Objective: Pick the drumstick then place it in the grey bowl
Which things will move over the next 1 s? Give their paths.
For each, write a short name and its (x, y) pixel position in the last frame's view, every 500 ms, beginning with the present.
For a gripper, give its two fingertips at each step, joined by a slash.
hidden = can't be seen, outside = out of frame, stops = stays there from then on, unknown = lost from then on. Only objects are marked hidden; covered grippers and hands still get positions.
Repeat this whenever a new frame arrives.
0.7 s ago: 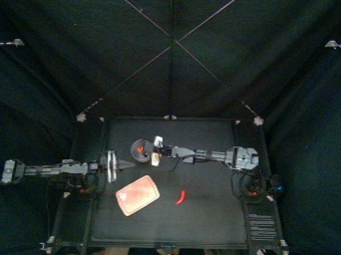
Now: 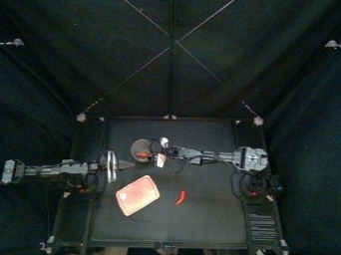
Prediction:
right gripper: (147, 145)/(143, 157) (167, 149)/(165, 160) (177, 154)/(175, 164)

